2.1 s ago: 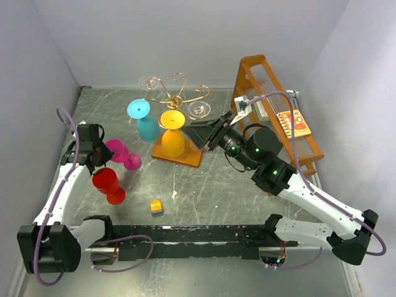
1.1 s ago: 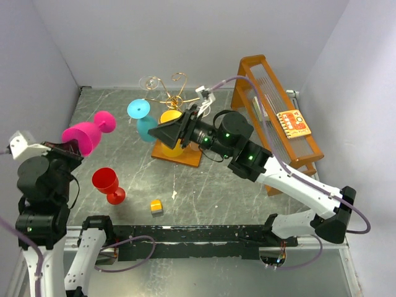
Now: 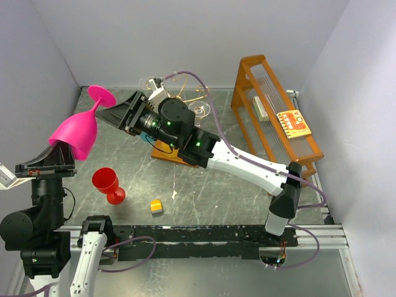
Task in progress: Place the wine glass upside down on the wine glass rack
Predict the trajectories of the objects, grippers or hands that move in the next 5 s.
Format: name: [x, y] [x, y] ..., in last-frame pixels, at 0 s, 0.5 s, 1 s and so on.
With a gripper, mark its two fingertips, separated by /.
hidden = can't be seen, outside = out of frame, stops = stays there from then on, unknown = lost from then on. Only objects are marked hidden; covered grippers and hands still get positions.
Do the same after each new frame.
pink wine glass: [79, 128] [86, 129] [92, 132] [101, 133] [114, 136] [130, 152] [130, 158] [127, 159] [126, 160] [124, 160] [103, 151]
robot's left gripper: [65, 132]/[65, 132] [73, 132]/[73, 132] [79, 135]/[79, 135] [75, 138]/[81, 137] [67, 149]/[81, 144] [58, 146]/[69, 142] [92, 140]/[96, 134] [104, 146]/[102, 139] [108, 144]/[108, 142] [111, 144]/[111, 143] [89, 144]/[89, 144]
robot's right gripper: [97, 113]/[105, 117] [102, 110]/[106, 114] [105, 112]/[108, 115] [107, 112]/[107, 113] [127, 109]/[128, 109] [129, 135]/[130, 134] [126, 143]/[127, 141] [119, 152]/[120, 150] [119, 151]/[120, 149] [118, 152]/[118, 150] [119, 159]/[124, 142]

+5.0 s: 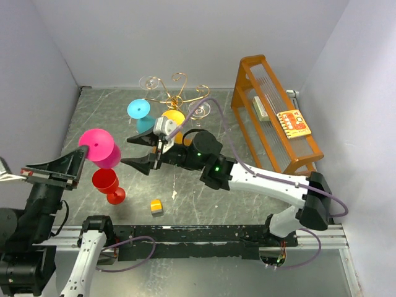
pink wine glass: [101, 150] [94, 134] [97, 91] [126, 51] [149, 44] [165, 54] [167, 67] [167, 74] [167, 79] [166, 81] [168, 85]
robot's left gripper: [85, 144]/[85, 144] [77, 128]/[77, 128] [88, 76]/[88, 76] [120, 32]/[120, 32] [144, 25]/[144, 25] [155, 38]/[155, 38] [160, 50]/[160, 50] [161, 56]/[161, 56] [161, 60]/[161, 60] [161, 63]/[161, 63] [163, 65]/[163, 65]
robot's right gripper: [121, 160]/[126, 141] [149, 148]/[159, 129] [177, 141]/[189, 126] [191, 138]/[203, 124] [192, 142]/[204, 128] [191, 148]/[202, 133] stops

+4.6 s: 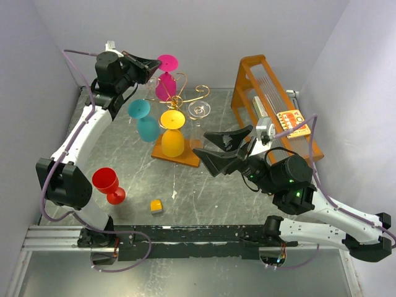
pink wine glass: [166, 82] [168, 86] [173, 89] [179, 88] [180, 84] [174, 85] [179, 91] stops
robot's left gripper: [161, 63]/[161, 63] [163, 66]/[163, 66] [168, 72]/[168, 72] [177, 71]/[177, 71] [180, 66]/[180, 66] [173, 66]/[173, 66] [167, 67]/[168, 65] [164, 69]/[166, 67] [141, 66]/[150, 60] [113, 124]/[130, 118] [100, 170]/[117, 161]
robot's right gripper: [194, 148]/[204, 133] [194, 148]/[204, 133] [194, 148]/[204, 133] [194, 148]/[204, 133] [196, 148]/[206, 133] [197, 148]/[207, 133] [196, 148]/[206, 134] [194, 148]/[204, 134] [188, 147]/[199, 135] [184, 147]/[196, 135] [180, 152]/[192, 140]

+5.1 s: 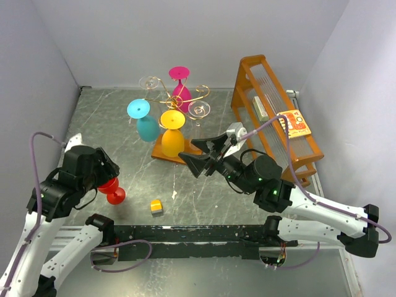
red wine glass: [108, 184] [109, 184] [112, 183] [120, 178] [142, 177] [160, 176] [165, 173] [167, 170] [166, 171] [174, 173] [198, 181]
robot's left gripper: [102, 175]/[117, 167] [113, 177]/[119, 174] [117, 175]/[117, 175] [120, 169]/[120, 169] [138, 170]/[138, 170] [154, 173]/[154, 173] [157, 170]/[157, 170] [160, 169]/[160, 169] [159, 174]/[159, 174] [158, 177]/[162, 179] [154, 174]/[162, 177]
robot's right gripper: [180, 152]/[191, 140] [181, 151]/[193, 139] [185, 149]/[197, 138] [187, 149]/[199, 140] [185, 157]/[195, 157] [184, 171]/[189, 177] [185, 166]/[188, 173] [182, 169]/[184, 176] [178, 166]/[179, 169] [185, 165]/[186, 166] [212, 170]/[212, 171]

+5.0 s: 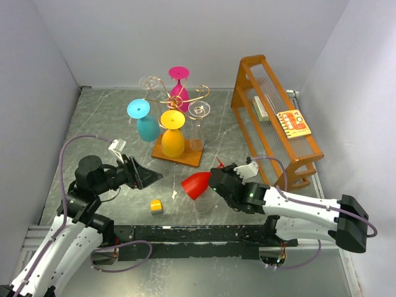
red wine glass: [200, 182] [201, 180] [195, 178] [186, 182] [181, 187] [179, 184] [176, 182] [176, 179] [176, 178] [176, 178] [190, 179]
robot's left gripper: [154, 173]/[161, 175] [154, 164]/[160, 165] [162, 162]/[164, 159] [171, 166]/[172, 161] [172, 169]/[172, 167] [171, 170]/[171, 170] [170, 173]/[170, 173] [169, 170]/[169, 170] [169, 170]/[169, 170] [169, 170]/[169, 170] [168, 173]/[169, 171]
robot's right gripper: [213, 170]/[214, 171] [208, 164]/[209, 164] [194, 166]/[195, 165] [182, 173]/[182, 172] [176, 180]/[177, 178] [174, 177]/[175, 175] [175, 191]/[182, 179] [183, 178]/[191, 174] [179, 170]/[186, 169] [181, 168]/[183, 168] [182, 171]/[182, 171]

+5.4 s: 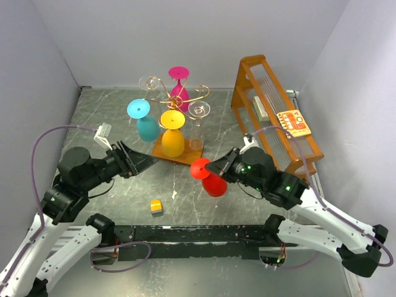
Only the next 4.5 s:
red wine glass: [210, 179] [226, 155] [228, 132] [219, 109] [210, 89] [202, 87] [197, 90] [198, 95] [204, 98] [207, 99]
robot's left gripper: [150, 160]/[157, 158] [135, 163]/[146, 161] [133, 164]/[144, 161] [132, 165]/[144, 162] [132, 165]/[143, 161] [132, 161]/[143, 158] stops
robot's right gripper: [206, 165]/[207, 166] [231, 138]/[231, 139] [225, 120]/[226, 121] [218, 89]/[218, 90] [207, 76]/[208, 76] [196, 77]/[197, 78] [191, 81]/[191, 82] [194, 84]/[195, 84] [201, 84]/[202, 85] [204, 84]/[204, 85]

